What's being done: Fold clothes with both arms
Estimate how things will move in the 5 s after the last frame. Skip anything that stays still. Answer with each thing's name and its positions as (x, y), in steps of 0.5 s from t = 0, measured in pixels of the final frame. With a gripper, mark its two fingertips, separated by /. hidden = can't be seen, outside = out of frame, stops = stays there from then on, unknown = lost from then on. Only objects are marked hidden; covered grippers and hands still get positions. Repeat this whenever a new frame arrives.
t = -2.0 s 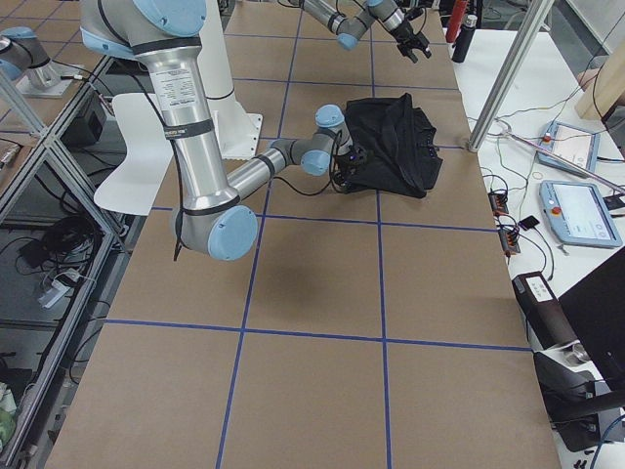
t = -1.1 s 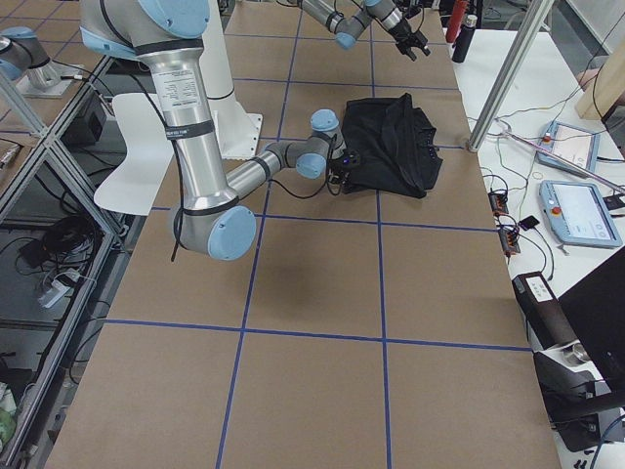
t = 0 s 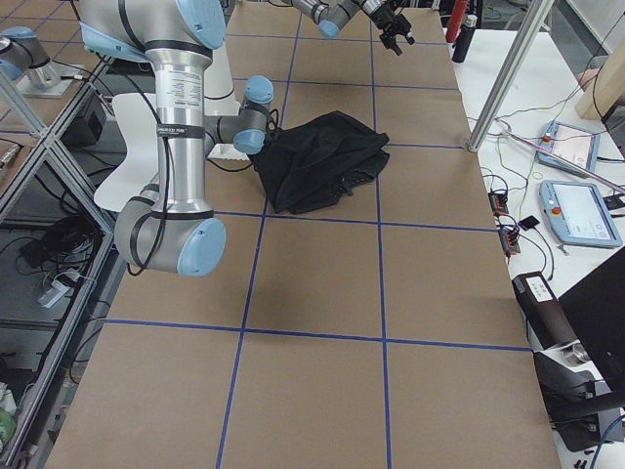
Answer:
black garment: (318, 161) (317, 162) (315, 162) (315, 162) (315, 162) (315, 162) (315, 162) (328, 155) (356, 143) (372, 139) (372, 140)
robot's left gripper: (400, 55)/(411, 45) (373, 65)/(386, 62) (342, 88)/(350, 92) (335, 103)/(340, 106) (331, 109)/(336, 112) (330, 112)/(335, 115) (331, 116)/(334, 118) (346, 107)/(346, 108) (395, 98)/(395, 98) (425, 101)/(426, 101) (410, 84)/(413, 87)
robot's right gripper: (250, 139)/(250, 139) (263, 130)/(249, 140) (319, 124)/(301, 139) (336, 126)/(317, 142) (338, 127)/(319, 143) (338, 130)/(319, 146) (338, 130)/(319, 146) (339, 130)/(320, 146) (340, 130)/(321, 145) (341, 129)/(323, 145) (352, 125)/(335, 142)

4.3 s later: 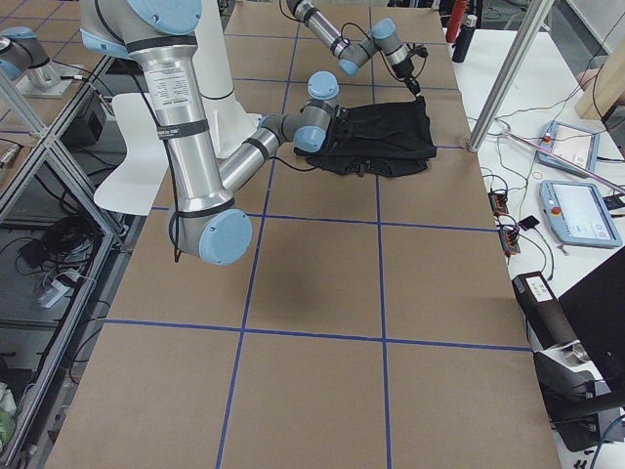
robot's left gripper: (418, 101)/(418, 101) (422, 94)/(424, 96) (394, 70)/(396, 73) (381, 59)/(383, 61) stops
robot's right gripper: (341, 130)/(322, 146) (349, 126)/(331, 142) (344, 124)/(332, 142) (325, 119)/(324, 134) (318, 128)/(322, 138) (320, 135)/(323, 142) (323, 140)/(323, 140) (307, 153)/(307, 153) (310, 151)/(312, 157) (314, 138)/(309, 155) (318, 135)/(303, 151)

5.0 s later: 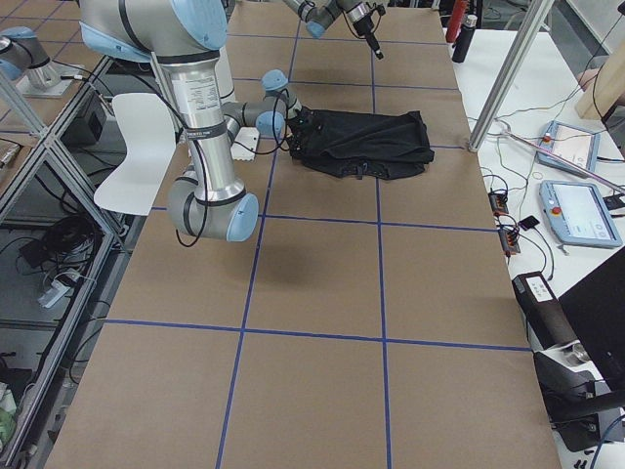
robot's left gripper: (378, 57)/(380, 60) (378, 57)/(380, 60) (378, 57)/(380, 60) (378, 57)/(380, 59) (378, 57)/(380, 59) (377, 57)/(380, 58) (354, 68)/(361, 64) (313, 89)/(323, 85) (295, 110)/(304, 110) stops
robot's right gripper: (318, 136)/(303, 151) (312, 148)/(296, 161) (310, 153)/(297, 163) (305, 158)/(304, 159) (307, 156)/(306, 156) (304, 151)/(304, 152) stops

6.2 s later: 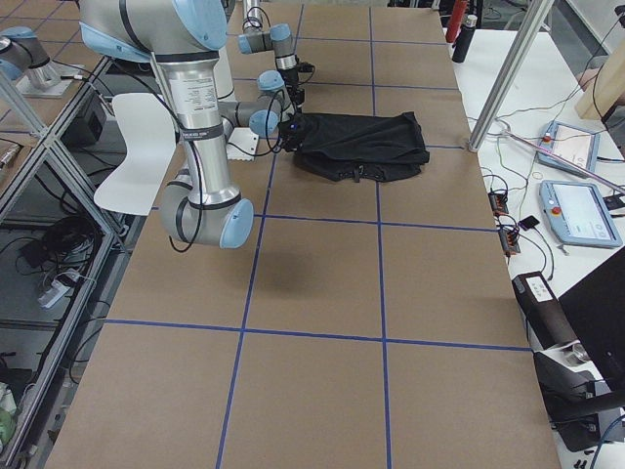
black garment: (359, 145) (356, 144) (353, 143) (349, 142) (341, 139) (339, 139) (347, 141) (355, 143) (361, 144) stops
robot's left gripper: (293, 114)/(299, 115) (296, 113)/(296, 113) (295, 102)/(295, 102) (287, 94)/(287, 94) (279, 78)/(279, 78) (312, 70)/(312, 70) (357, 77)/(357, 77) (379, 82)/(379, 82) (403, 93)/(404, 93) (406, 89)/(420, 86) (392, 73)/(400, 75)
robot's right gripper: (299, 152)/(299, 153) (299, 153)/(299, 153) (299, 151)/(299, 151) (290, 140)/(290, 140) (279, 126)/(279, 126) (305, 119)/(305, 119) (341, 132)/(341, 132) (367, 142)/(367, 142) (393, 144)/(388, 147) (423, 135)/(405, 147) (417, 153)/(404, 170)

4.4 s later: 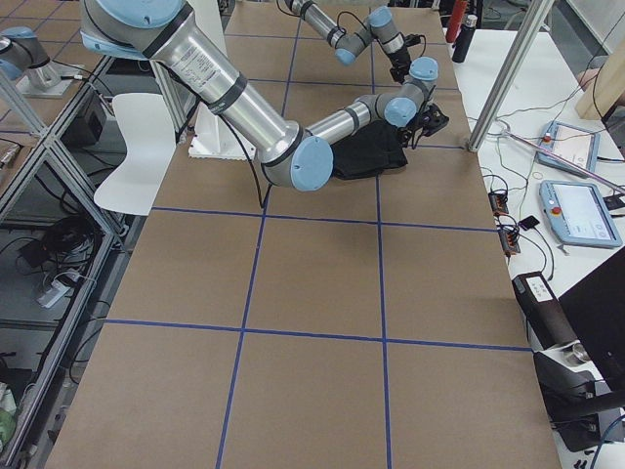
robot's left gripper: (407, 90)/(420, 88) (394, 76)/(404, 77) (381, 48)/(379, 55) (370, 13)/(363, 22) (350, 2)/(342, 10) outside outside outside stops
robot's right gripper: (421, 136)/(405, 147) (418, 149)/(403, 166) (412, 186)/(407, 208) (390, 234)/(395, 260) (352, 267)/(358, 296) (344, 275)/(350, 305) (342, 271)/(346, 302) (344, 267)/(347, 298) (340, 271)/(340, 302) (342, 269)/(343, 300) (343, 267)/(345, 297)

